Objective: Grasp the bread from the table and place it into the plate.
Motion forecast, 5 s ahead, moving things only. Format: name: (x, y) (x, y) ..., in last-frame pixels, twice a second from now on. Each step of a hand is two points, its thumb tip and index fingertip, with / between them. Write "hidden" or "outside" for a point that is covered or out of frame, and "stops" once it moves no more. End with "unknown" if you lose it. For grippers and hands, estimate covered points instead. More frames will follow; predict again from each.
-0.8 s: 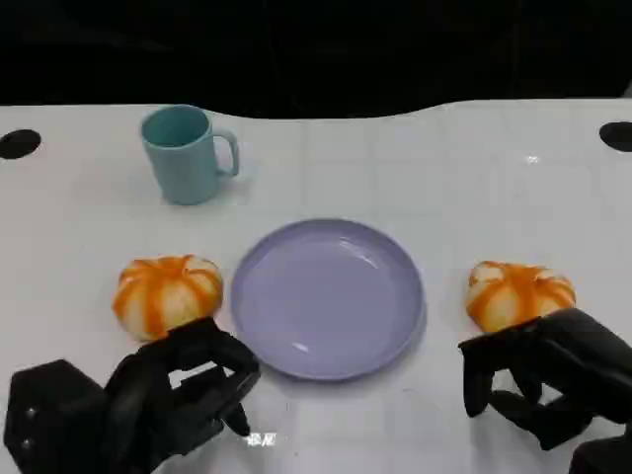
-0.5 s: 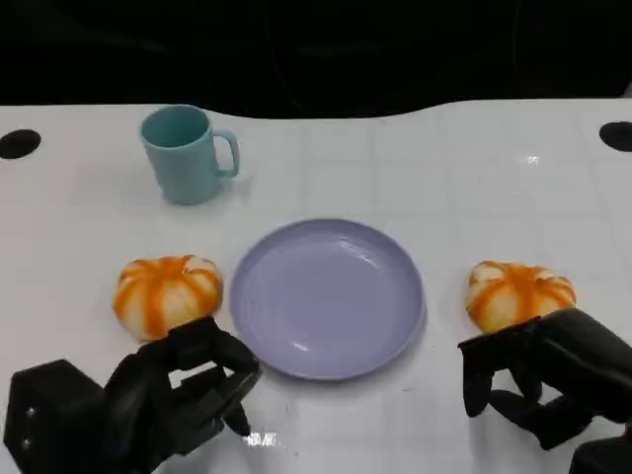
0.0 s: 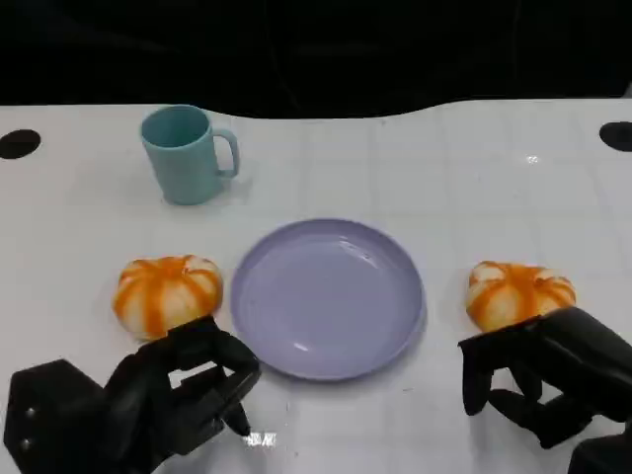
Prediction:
orange-striped round bread: (520, 304) (520, 304) (520, 304) (520, 304) (521, 305) (521, 305) (520, 303) (515, 293) (509, 283) (497, 253) (453, 215)
left robot hand: (256, 373)/(246, 434) (257, 373)/(247, 435) (256, 373)/(246, 435) (256, 373)/(246, 434) (258, 372)/(249, 434) (259, 372)/(251, 433) (261, 372)/(253, 433) (263, 373)/(255, 434) (265, 375)/(257, 435) (265, 376)/(257, 437) (268, 380)/(259, 440)
right robot hand: (489, 396)/(472, 413) (486, 386)/(463, 401) (496, 362)/(461, 324) (506, 342)/(460, 263) (511, 340)/(465, 265) (516, 338)/(469, 268) (519, 335)/(473, 269) (511, 324)/(473, 265) (504, 313)/(472, 261) (492, 292)/(466, 243) (451, 261)/(428, 213)

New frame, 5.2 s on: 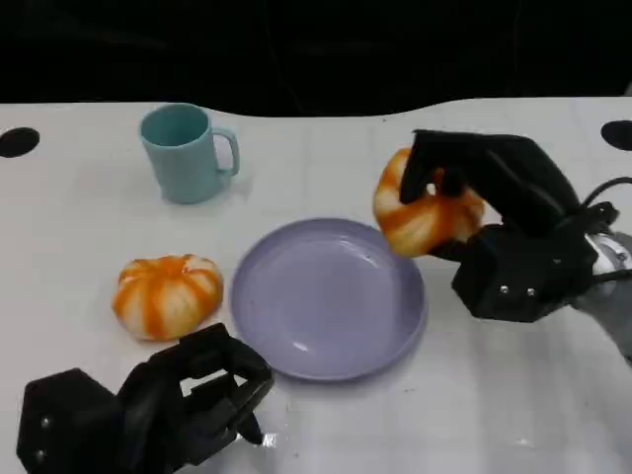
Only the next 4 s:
orange-striped round bread: (429, 201) (362, 252) (347, 277) (345, 297) (353, 313) stops
right robot hand: (428, 249)/(406, 200) (374, 294)/(339, 253) (353, 308)/(308, 256) (355, 315)/(304, 249) (371, 316)/(316, 236) (419, 341)/(370, 290) (452, 361)/(412, 334) (475, 378)/(446, 371) (499, 394)/(480, 409)

